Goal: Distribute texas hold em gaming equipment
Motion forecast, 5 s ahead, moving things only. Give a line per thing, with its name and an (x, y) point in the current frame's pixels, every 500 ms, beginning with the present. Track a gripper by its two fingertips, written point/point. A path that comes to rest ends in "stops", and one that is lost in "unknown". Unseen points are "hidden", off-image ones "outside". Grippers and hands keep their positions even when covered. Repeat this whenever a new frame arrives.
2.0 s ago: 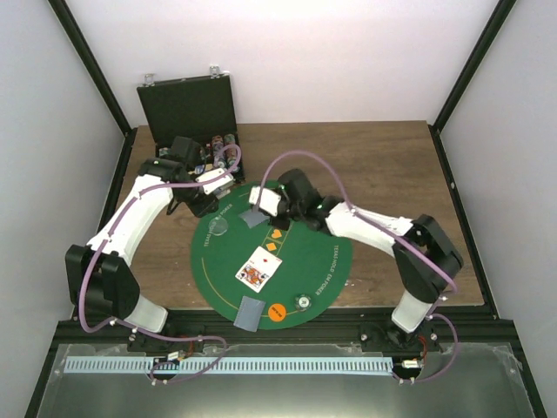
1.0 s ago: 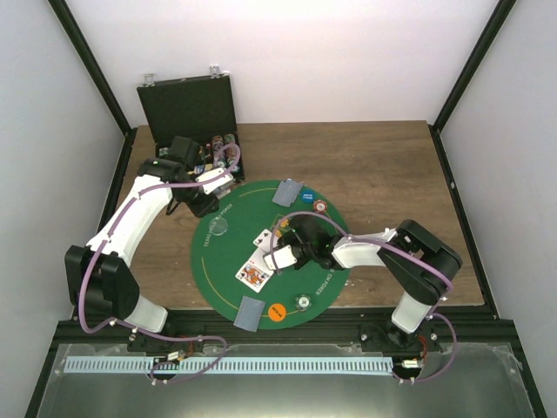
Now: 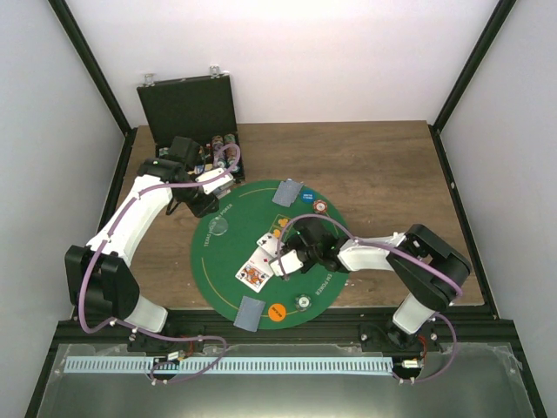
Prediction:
deck of blue-backed cards: (221, 187) (221, 187) (229, 194) (233, 193) (237, 192) (237, 191) (235, 191) (234, 191) (234, 192) (234, 192) (230, 189)
robot's left gripper: (209, 199)/(216, 209) (209, 200)/(216, 210) (218, 205)/(224, 216) (226, 202)/(232, 213) (227, 202)/(233, 214) (228, 202)/(233, 213) (225, 202)/(231, 213) (224, 204)/(229, 214) (224, 204)/(230, 214) (224, 204)/(230, 214) (220, 202)/(226, 212)
robot's right gripper: (282, 255)/(280, 252) (284, 253)/(275, 229) (277, 151)/(301, 128) (253, 182)/(257, 184) (244, 186)/(245, 190) (233, 189)/(233, 194) (232, 189)/(235, 191) (237, 190)/(240, 191) (240, 187)/(243, 188) (243, 186)/(244, 186) (253, 173)/(253, 173)

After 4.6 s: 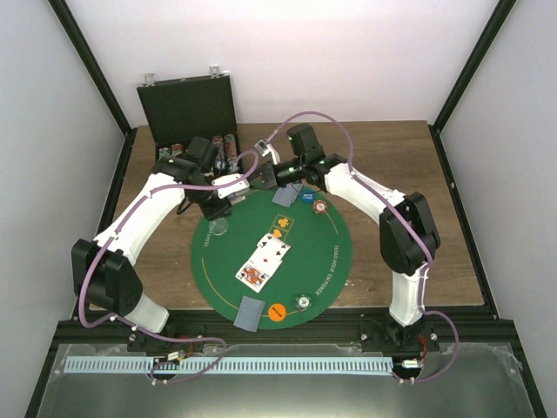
blue-backed playing card: (243, 185) (249, 178) (285, 221) (282, 224) (279, 230) stops
pair of blue-backed cards: (287, 193) (287, 193) (287, 193) (287, 193) (287, 193) (287, 193) (287, 193) (287, 193) (286, 192) (284, 191) (281, 183)
deck of blue-backed cards: (234, 192) (229, 188) (225, 185) stops
robot's left gripper: (224, 204)/(230, 214) (218, 200)/(225, 209) (215, 196)/(222, 206) stops
robot's right gripper: (245, 185)/(245, 185) (258, 171)/(258, 171) (294, 218)/(294, 218) (290, 221)/(290, 221) (289, 228)/(295, 230) (290, 225)/(302, 227) (281, 171)/(293, 171) (279, 207)/(296, 207) (280, 205)/(297, 201) (279, 199)/(294, 195) (274, 195)/(290, 191)

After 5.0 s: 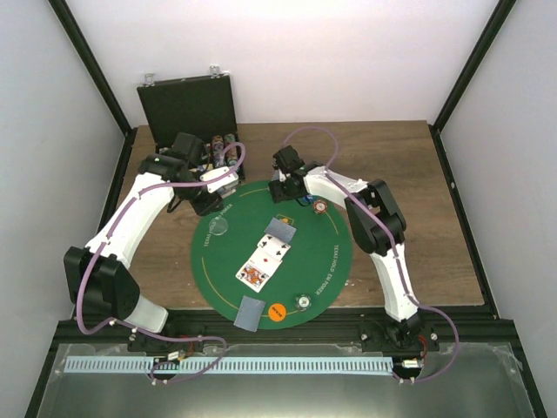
blue-backed playing card: hidden hidden hidden hidden hidden hidden hidden (255, 184) (265, 180) (285, 203) (291, 208)
deck of blue-backed cards: (225, 186) (237, 186) (249, 189) (249, 191) (251, 191) (250, 189) (249, 190) (248, 190) (244, 191) (233, 187) (229, 185)
robot's left gripper: (214, 198)/(221, 208) (228, 193)/(233, 206) (239, 196)/(243, 209) (237, 199)/(241, 212) (242, 199)/(246, 212) (239, 196)/(243, 209) (236, 197)/(241, 209) (235, 197)/(240, 209) (233, 202)/(238, 213) (218, 195)/(225, 205) (217, 195)/(224, 205)
robot's right gripper: (273, 195)/(290, 192) (273, 162)/(289, 158) (257, 169)/(263, 171) (253, 178)/(256, 182) (248, 185)/(250, 188) (246, 186)/(250, 187) (254, 187)/(257, 187) (259, 185)/(260, 185) (272, 178)/(272, 178) (295, 192)/(295, 192) (298, 205)/(298, 205)

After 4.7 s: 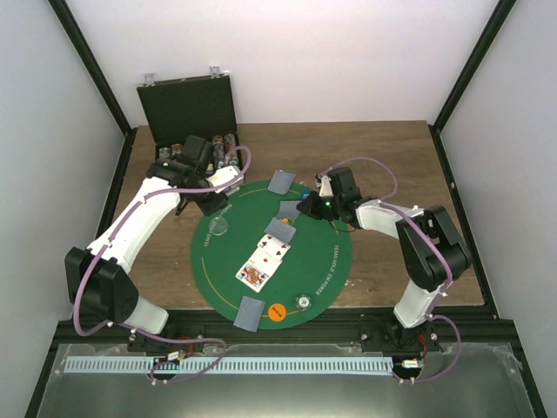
deck of blue-backed cards: (230, 185) (229, 185) (229, 185) (220, 203) (200, 218) (195, 231) (194, 242) stops
robot's left gripper: (217, 195)/(224, 205) (217, 195)/(224, 205) (217, 195)/(224, 205) (213, 210)/(220, 220) (182, 237)/(190, 244) (184, 243)/(198, 255) (181, 226)/(201, 247) (147, 156)/(180, 166) (133, 192)/(166, 186) (148, 188)/(181, 185) (167, 194)/(198, 195)
robot's right gripper: (298, 207)/(298, 207) (298, 205)/(298, 205) (294, 209)/(300, 211) (300, 207)/(308, 210) (300, 197)/(310, 198) (302, 196)/(312, 197) (296, 176)/(321, 176) (394, 137)/(426, 141) (383, 193)/(414, 193) (372, 196)/(401, 192) (365, 198)/(395, 191)

